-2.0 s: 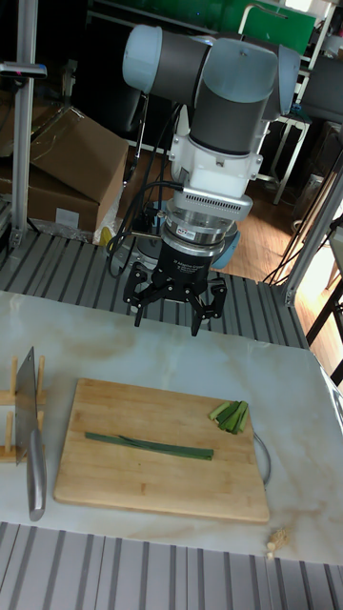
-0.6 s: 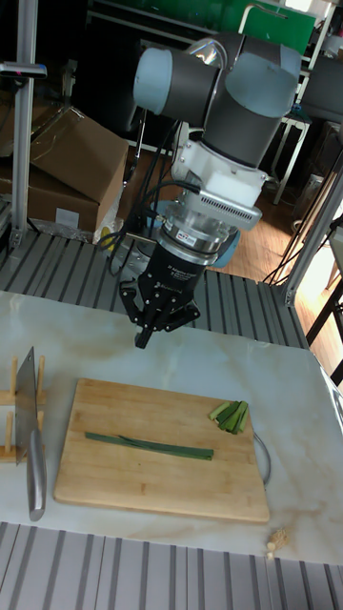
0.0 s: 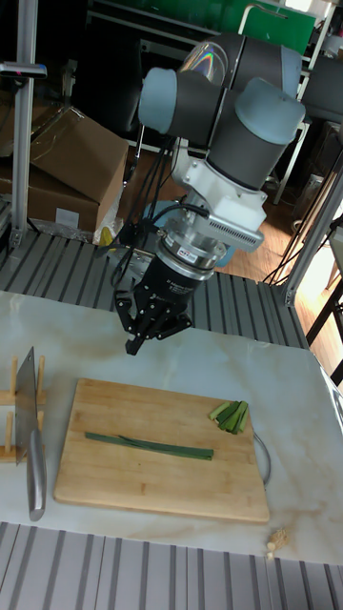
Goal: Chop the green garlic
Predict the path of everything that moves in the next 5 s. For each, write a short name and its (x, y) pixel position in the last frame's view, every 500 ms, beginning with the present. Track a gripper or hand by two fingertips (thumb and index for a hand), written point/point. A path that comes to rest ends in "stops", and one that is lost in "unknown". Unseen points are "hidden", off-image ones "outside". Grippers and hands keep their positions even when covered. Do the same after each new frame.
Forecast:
black two-finger gripper: (129, 352)/(133, 354) (116, 357)/(121, 359) (110, 360)/(114, 362) (106, 362)/(111, 364) (106, 364)/(111, 366) (111, 364)/(116, 366) (117, 366)/(122, 367) (115, 365)/(121, 367) (114, 364)/(118, 366) (86, 368)/(98, 370) (58, 372)/(78, 374)

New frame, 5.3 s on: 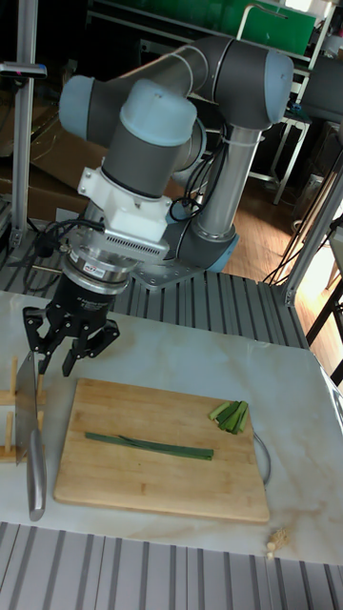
black two-finger gripper: (41, 374)/(66, 376) (29, 380)/(54, 382) (25, 388)/(49, 390) (23, 394)/(45, 395) (20, 399)/(41, 400) (18, 401)/(39, 403) (17, 403)/(38, 405) (16, 405)/(37, 407) (16, 405)/(37, 407) (18, 403)/(38, 404) (19, 405)/(38, 407)

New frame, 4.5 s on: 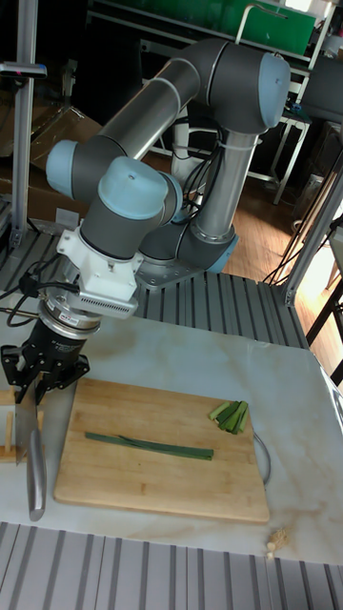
clear plastic bag: hidden hidden hidden hidden hidden hidden hidden hidden hidden (277, 318) (289, 337)
black two-finger gripper: (18, 403)/(38, 404) (19, 405)/(38, 407) (20, 406)/(37, 408) (21, 407)/(37, 408) (21, 407)/(37, 409) (21, 407)/(36, 409) (21, 407)/(36, 409) (21, 408)/(36, 409) (22, 408)/(36, 409) (23, 408)/(35, 409) (24, 408)/(32, 409)
human hand on the left: outside outside outside outside outside outside outside outside outside (323, 310)/(304, 299) (321, 329)/(286, 316)
human hand on the right: outside outside outside outside outside outside outside outside outside (312, 324)/(295, 317) (310, 350)/(294, 343)

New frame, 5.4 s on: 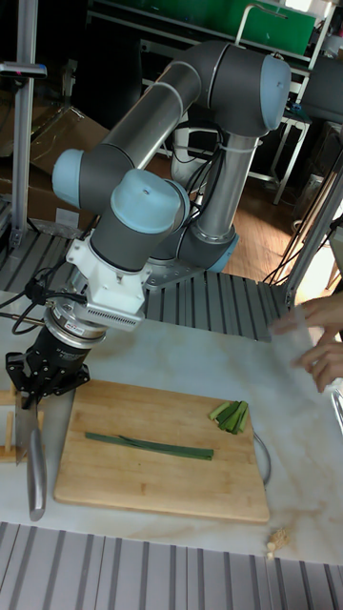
steel cleaver: (30, 432) (30, 430) (31, 429) (38, 419) (56, 397) (74, 374) (107, 386) (140, 398) (159, 411) (159, 425) (161, 437)
clear plastic bag: (299, 352) (292, 355) (285, 358) (282, 360) (281, 361) stops
black two-finger gripper: (25, 408)/(31, 409) (25, 406)/(30, 407) (24, 404)/(30, 405) (31, 394)/(36, 395) (48, 370)/(54, 371) (65, 346)/(71, 347) (100, 358)/(105, 359) (134, 370)/(140, 371) (156, 381)/(161, 382) (158, 392)/(163, 393) (160, 402)/(166, 404)
human hand on the left: (319, 345)/(272, 330) (317, 342)/(278, 335) (315, 338)/(285, 340) (314, 337)/(287, 342) outside outside outside outside outside outside outside
human hand on the right: (309, 370)/(292, 364) (305, 362)/(293, 352) (301, 354)/(293, 340) (299, 351)/(293, 335) outside outside outside outside outside outside outside

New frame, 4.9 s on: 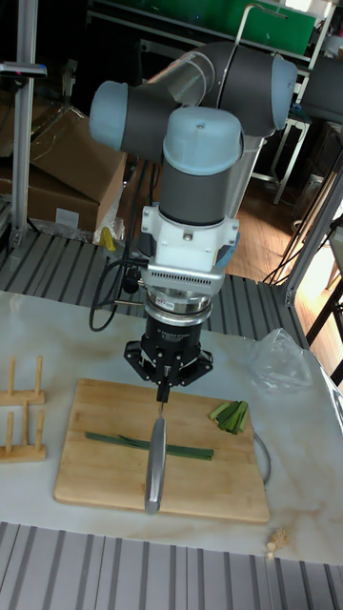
steel cleaver: (159, 435) (166, 443) (173, 451) (180, 458) (182, 462) (185, 464) (186, 463) (187, 461) (188, 462) (188, 466) (188, 468)
black two-finger gripper: (159, 401)/(165, 402) (165, 408)/(171, 409) (171, 416)/(176, 417) (176, 423)/(182, 424) (178, 426)/(184, 427) (180, 429)/(186, 430) (181, 428)/(187, 429) (182, 427)/(188, 428) (182, 428)/(188, 429) (182, 431)/(188, 433) (182, 434)/(188, 435)

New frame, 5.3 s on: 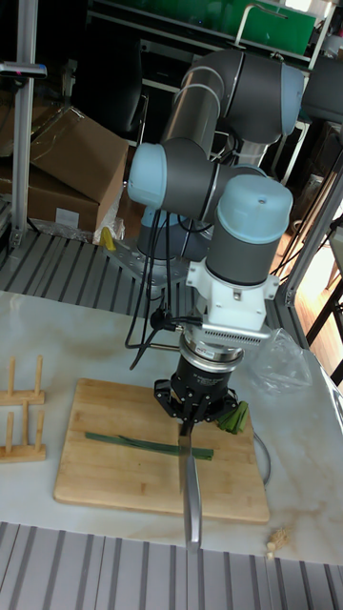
steel cleaver: (188, 470) (189, 471) (189, 471) (189, 472) (189, 473) (188, 474) (188, 475) (187, 476) (186, 477) stops
black two-finger gripper: (182, 435)/(188, 436) (182, 436)/(188, 437) (183, 436)/(189, 437) (183, 437)/(189, 438) (183, 438)/(189, 439) (182, 439)/(188, 440) (182, 440)/(188, 441) (181, 440)/(187, 442) stops

